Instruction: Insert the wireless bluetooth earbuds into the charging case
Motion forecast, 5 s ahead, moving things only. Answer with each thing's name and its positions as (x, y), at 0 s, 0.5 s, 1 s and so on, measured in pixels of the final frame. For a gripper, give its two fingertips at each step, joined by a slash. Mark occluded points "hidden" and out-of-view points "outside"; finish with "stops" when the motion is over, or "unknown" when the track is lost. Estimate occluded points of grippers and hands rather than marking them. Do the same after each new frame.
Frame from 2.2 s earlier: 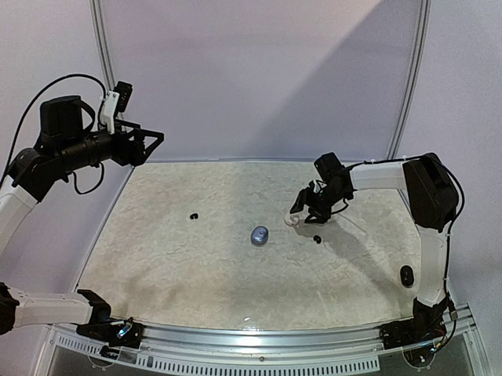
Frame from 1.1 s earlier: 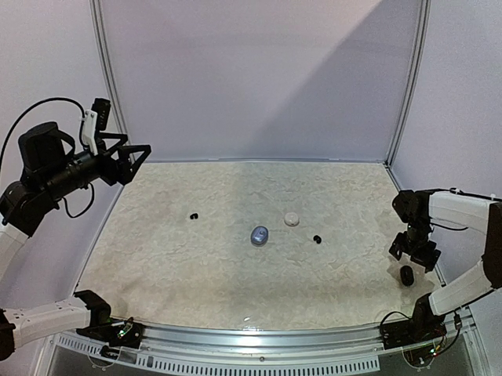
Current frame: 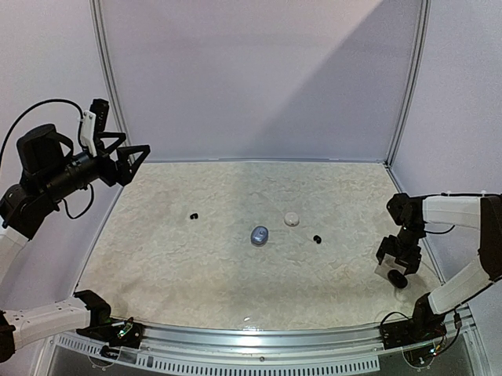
black earbud charging case: (398, 279) (398, 279) (397, 278) (395, 275) (392, 272) (390, 269) hidden hidden hidden hidden (170, 110)
robot's left gripper: (125, 136)/(148, 148) (128, 138)/(151, 152) (128, 139)/(151, 152) (129, 139)/(152, 153) (129, 138)/(152, 152) (130, 138)/(153, 152) (146, 152)/(163, 159) (182, 129)/(198, 141) (186, 108)/(199, 117) (189, 109)/(196, 115) (179, 108)/(184, 113)
robot's right gripper: (382, 262)/(405, 272) (392, 267)/(419, 281) (386, 266)/(407, 283) (384, 266)/(405, 283) (384, 269)/(402, 283) (381, 262)/(398, 275) (311, 142)/(334, 152) (198, 103)/(225, 105) (173, 107)/(199, 108) (172, 105)/(198, 108) (169, 114)/(204, 108)

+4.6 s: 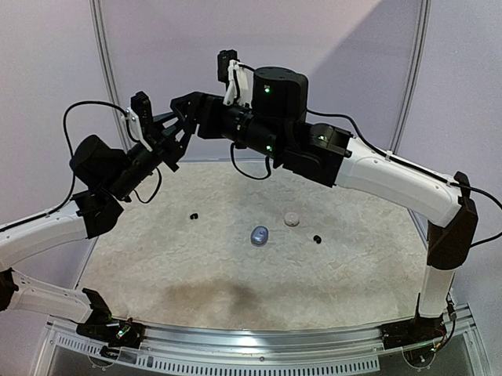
black earbud charging case: hidden (170, 110) (171, 115) (172, 121) (173, 123) (175, 125) (192, 141) (200, 172) (195, 186) (194, 184) (192, 181)
robot's left gripper: (189, 109)/(196, 115) (175, 109)/(180, 114) (176, 120)/(174, 126) (178, 125)/(175, 132) (179, 125)/(176, 131) (180, 125)/(176, 131) (187, 151)/(184, 182) (184, 185)/(180, 208) (185, 187)/(183, 200) (187, 186)/(185, 196) (185, 180)/(183, 191)
robot's right gripper: (172, 105)/(198, 108) (177, 113)/(210, 105) (206, 105)/(221, 93) (186, 135)/(193, 126) (178, 130)/(182, 125) (179, 130)/(182, 126) (196, 147)/(201, 142) (205, 178)/(207, 168) (200, 193)/(202, 182) (199, 193)/(201, 181) (193, 192)/(197, 174)

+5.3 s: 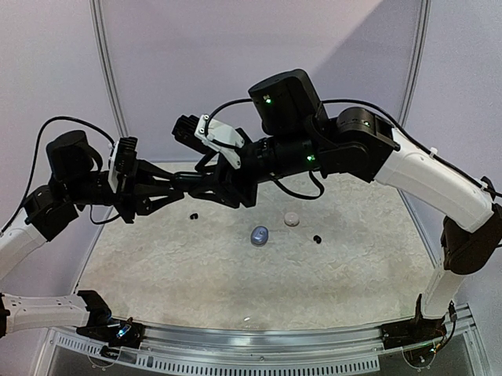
black earbud charging case: (191, 182) (187, 183) (229, 265) (262, 252) (276, 246) (276, 246) (277, 246) (279, 247) (281, 247) hidden (174, 191)
robot's left gripper: (184, 182)/(183, 194) (183, 190)/(183, 202) (183, 189)/(183, 189) (171, 174)/(177, 196) (160, 176)/(174, 193) (159, 177)/(173, 194) (159, 177)/(174, 194) (160, 177)/(174, 194) (160, 177)/(174, 193) (157, 184)/(168, 192) (166, 185)/(169, 197)
robot's right gripper: (191, 192)/(198, 169) (190, 190)/(197, 169) (184, 184)/(188, 172) (231, 189)/(255, 177) (268, 224)/(293, 222) (270, 240)/(290, 235) (272, 249)/(293, 242) (273, 251)/(292, 247) (277, 249)/(289, 247) (221, 221)/(230, 207) (177, 195)/(182, 176)

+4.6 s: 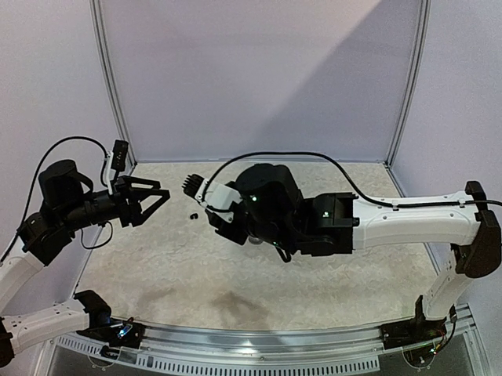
black earbud charging case: hidden (174, 191) (169, 191) (163, 190) (177, 178) (197, 177) (201, 168) (203, 160) (198, 172) (193, 168) (195, 165)
robot's left gripper: (160, 185)/(169, 194) (167, 185)/(169, 196) (165, 192)/(165, 196) (159, 184)/(160, 188) (171, 158)/(173, 161) (192, 172)/(193, 175) (198, 149)/(198, 153) (195, 151)/(195, 156) (191, 164)/(191, 170) (186, 160)/(185, 166) (188, 158)/(188, 175)
robot's right gripper: (209, 210)/(217, 193) (173, 201)/(178, 181) (166, 210)/(169, 190) (173, 216)/(195, 169) (201, 186)/(221, 157) (218, 186)/(235, 164) (213, 167)/(230, 147) (216, 172)/(227, 156) (204, 169)/(210, 157) (198, 174)/(200, 169) (200, 178)/(202, 173)

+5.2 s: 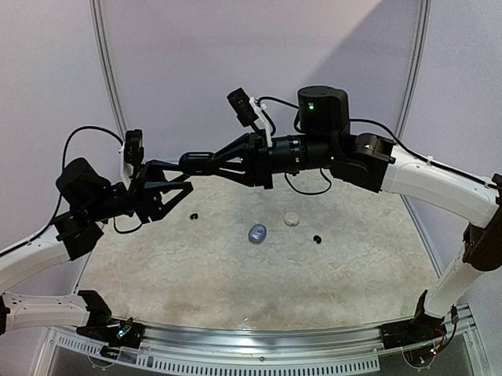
black earbud charging case: (198, 163) (198, 167) (198, 170) (198, 172) (199, 175) (200, 178) (201, 179) (200, 177) (203, 186) (210, 209) (211, 218)
robot's left gripper: (192, 169)/(191, 185) (198, 171)/(196, 186) (198, 171)/(195, 182) (197, 174)/(196, 182) (200, 185)/(200, 195) (199, 187)/(198, 196) (199, 183)/(198, 191) (198, 181)/(198, 187) (198, 186)/(199, 193) (208, 212)/(208, 221) (210, 224)/(209, 234)
robot's right gripper: (206, 170)/(209, 164) (207, 174)/(209, 167) (206, 176)/(208, 169) (203, 179)/(210, 164) (197, 179)/(204, 167) (199, 177)/(208, 163) (197, 176)/(212, 158) (271, 101)/(291, 103) (328, 202)/(340, 203) (325, 218)/(336, 216) (326, 225)/(336, 223)

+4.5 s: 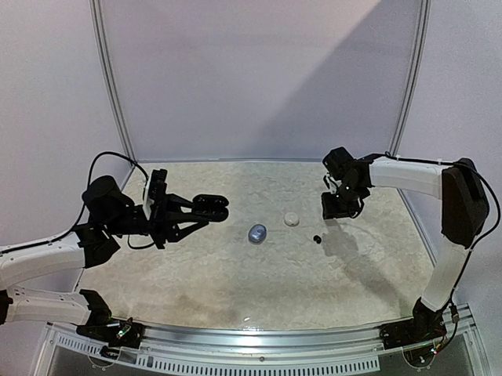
black earbud charging case: (210, 208) (211, 218) (211, 227) stops
black earbud: (317, 239) (317, 239) (317, 239) (317, 239) (316, 239) (313, 241) (304, 243) (300, 244) stops
robot's left gripper: (208, 210)/(207, 219) (210, 224)/(209, 233) (210, 230)/(209, 240) stops
robot's right gripper: (325, 217)/(336, 216) (325, 225)/(336, 223) (324, 229)/(335, 227) (321, 231)/(331, 229) (320, 237)/(328, 236) (315, 239)/(322, 238) (304, 243)/(310, 242) (300, 246)/(301, 246) (302, 245)/(305, 245) (301, 242)/(305, 241) (288, 244)/(294, 241)

